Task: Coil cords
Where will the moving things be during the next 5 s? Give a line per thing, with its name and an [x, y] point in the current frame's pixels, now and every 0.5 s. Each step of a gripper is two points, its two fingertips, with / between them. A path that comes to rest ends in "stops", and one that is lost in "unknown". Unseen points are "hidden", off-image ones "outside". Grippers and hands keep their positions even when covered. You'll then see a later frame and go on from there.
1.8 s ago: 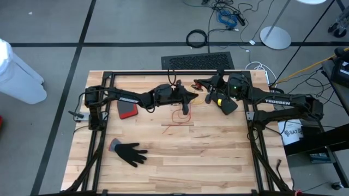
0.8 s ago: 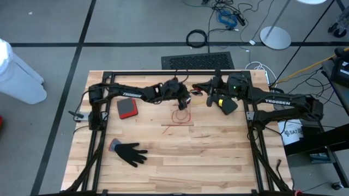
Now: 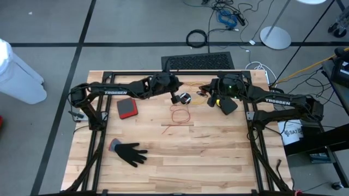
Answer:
red and black yo-yo: [202, 93] [202, 83] [199, 76] [201, 79] [202, 82] [202, 86] [200, 91] stops
robot's left gripper: [183, 84]/[183, 84] [191, 106]/[191, 106] [188, 113]/[188, 113] [172, 93]/[172, 94] [172, 93]/[174, 101] [190, 85]/[193, 95] [194, 85]/[198, 94] [195, 86]/[196, 89] [193, 89]/[193, 89] [192, 93]/[192, 93] [199, 106]/[199, 106]
robot's right gripper: [202, 87]/[202, 87] [203, 77]/[203, 77] [202, 70]/[202, 70] [199, 77]/[199, 77] [204, 75]/[204, 75] [202, 80]/[202, 80] [200, 84]/[200, 84] [200, 84]/[200, 84] [198, 87]/[198, 87] [201, 88]/[201, 88] [198, 86]/[198, 86]

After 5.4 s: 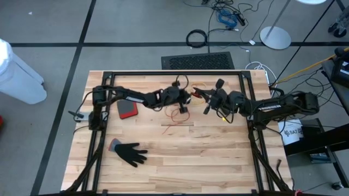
red and black yo-yo: [197, 94] [201, 89] [205, 83] [203, 83] [203, 87] [207, 89] [206, 91] [202, 96] stops
robot's left gripper: [191, 95]/[191, 95] [188, 86]/[188, 86] [191, 107]/[191, 107] [191, 112]/[191, 112] [182, 92]/[182, 92] [178, 89]/[180, 96] [195, 91]/[197, 102] [194, 89]/[196, 97] [192, 88]/[195, 95] [193, 91]/[195, 96] [194, 93]/[195, 95]
robot's right gripper: [197, 90]/[197, 90] [202, 86]/[202, 86] [206, 79]/[206, 79] [203, 79]/[203, 79] [204, 85]/[204, 85] [208, 84]/[208, 84] [207, 86]/[207, 86] [202, 92]/[202, 92] stops

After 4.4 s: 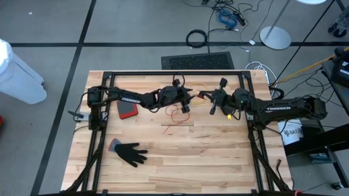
red and black yo-yo: [201, 96] [202, 97] [202, 98] [201, 98] [199, 97] [197, 97] [198, 99] [200, 97] [200, 94] [202, 96] [206, 101]
robot's left gripper: [193, 90]/[195, 96] [194, 92]/[195, 96] [193, 94]/[193, 95] [194, 95]/[194, 96] [198, 107]/[198, 107] [191, 96]/[191, 96] [184, 86]/[184, 86] [185, 88]/[185, 88] [189, 106]/[189, 106] [178, 93]/[178, 93] [176, 90]/[176, 90]
robot's right gripper: [201, 91]/[201, 91] [201, 92]/[201, 92] [200, 93]/[200, 93] [201, 95]/[201, 95] [198, 90]/[198, 90] [196, 94]/[196, 94] [197, 96]/[197, 96] [200, 93]/[200, 93] [199, 89]/[199, 89] [202, 92]/[202, 92] [206, 97]/[206, 97]

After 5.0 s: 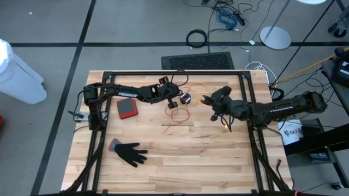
red and black yo-yo: [206, 101] [208, 105] [211, 108] [210, 112] [207, 115] [204, 119] [203, 118] [201, 117] stops
robot's left gripper: [176, 90]/[176, 90] [180, 99]/[180, 104] [183, 109]/[183, 115] [185, 104]/[185, 110] [195, 106]/[194, 112] [196, 110]/[196, 117] [196, 110]/[196, 117] [194, 108]/[194, 115] [195, 107]/[195, 114] [196, 110]/[196, 113] [197, 111]/[197, 114]
robot's right gripper: [206, 97]/[206, 97] [209, 99]/[209, 99] [210, 104]/[210, 104] [208, 111]/[208, 111] [205, 119]/[205, 119] [202, 114]/[202, 114] [199, 114]/[199, 114] stops

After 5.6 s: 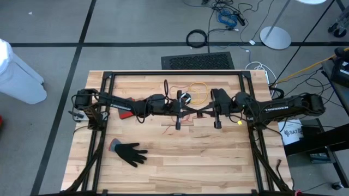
red and black yo-yo: [200, 114] [199, 115] [198, 115] [198, 115] [197, 114] [197, 113] [197, 112] [197, 111] [196, 107] [196, 102] [196, 99]
robot's left gripper: [197, 111]/[197, 112] [197, 111]/[197, 111] [197, 111]/[197, 111] [198, 111]/[198, 112] [200, 110]/[200, 112] [200, 111]/[200, 112] [199, 111]/[199, 111] [199, 109]/[199, 109] [198, 102]/[198, 102] [197, 98]/[197, 98] [197, 93]/[197, 93]
robot's right gripper: [198, 110]/[198, 110] [200, 112]/[200, 109] [201, 111]/[201, 111] [201, 110]/[201, 110] [199, 111]/[199, 111] [199, 110]/[199, 110] [199, 110]/[199, 110] [199, 108]/[199, 106] [205, 102]/[205, 99] [205, 104]/[205, 101] [202, 110]/[202, 107]

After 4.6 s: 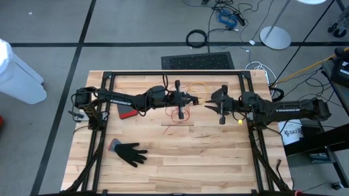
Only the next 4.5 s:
red and black yo-yo: [196, 101] [196, 98] [196, 95] stops
robot's left gripper: [197, 97]/[197, 97] [196, 92]/[196, 92] stops
robot's right gripper: [205, 105]/[205, 102] [200, 112]/[200, 109] [190, 111]/[190, 108] [187, 111]/[187, 108] [186, 108]/[187, 107] [187, 106]/[187, 106] [184, 107]/[185, 105] [185, 110]/[185, 108] [188, 111]/[188, 109] [187, 108]/[188, 104]

